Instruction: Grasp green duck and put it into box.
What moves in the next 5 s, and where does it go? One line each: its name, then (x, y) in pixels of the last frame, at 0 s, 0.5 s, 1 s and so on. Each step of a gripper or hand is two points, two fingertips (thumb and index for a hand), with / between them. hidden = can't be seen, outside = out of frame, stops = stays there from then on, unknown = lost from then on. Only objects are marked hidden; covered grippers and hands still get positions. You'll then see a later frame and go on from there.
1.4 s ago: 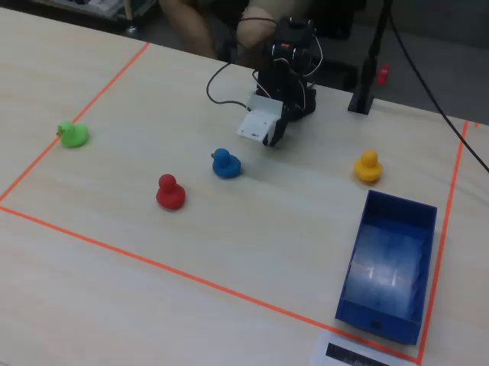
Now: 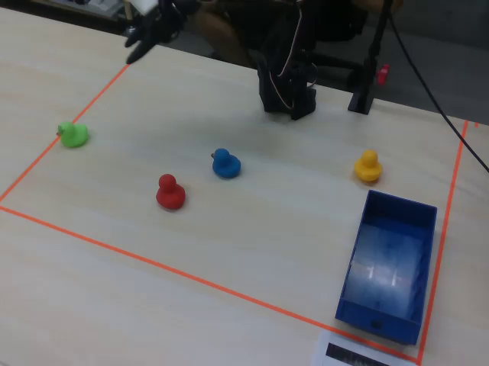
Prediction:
green rubber duck: (73, 135) (73, 135) (73, 135) (73, 135) (73, 135) (73, 135) (72, 134) (70, 121) (104, 92) (238, 106) (352, 138)
hand on the right: outside outside (463, 114)/(459, 117) (445, 134)/(439, 139) (438, 146)/(431, 152) (432, 160)/(427, 167) (433, 164)/(428, 171) (439, 149)/(432, 156) outside outside outside
gripper: (127, 52)/(128, 67) (84, 55)/(78, 73) (53, 67)/(50, 88) (66, 105)/(66, 129) (65, 110)/(64, 134) (72, 124)/(72, 147) (72, 133)/(72, 151) (71, 127)/(70, 131) (96, 92)/(95, 94) (235, 99)/(237, 101) (345, 142)/(351, 143)

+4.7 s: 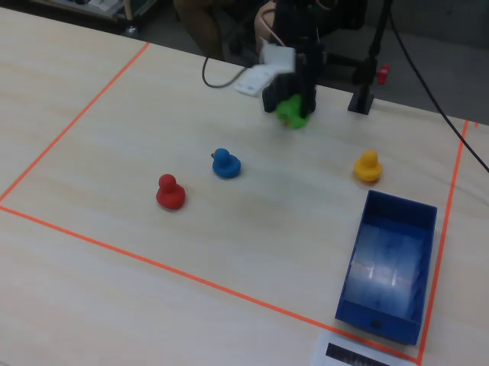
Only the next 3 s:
green rubber duck: (292, 112) (366, 163) (398, 212) (412, 237) (394, 250) (379, 255) (388, 255)
hand on the left: outside outside (258, 36)/(254, 43) (256, 30)/(251, 37) outside outside (75, 10)/(73, 21)
gripper: (288, 116)/(291, 117) (369, 166)/(374, 166) (392, 218)/(401, 219) (383, 216)/(403, 220) (291, 121)/(291, 121) (264, 130)/(264, 130) (268, 147)/(268, 147)

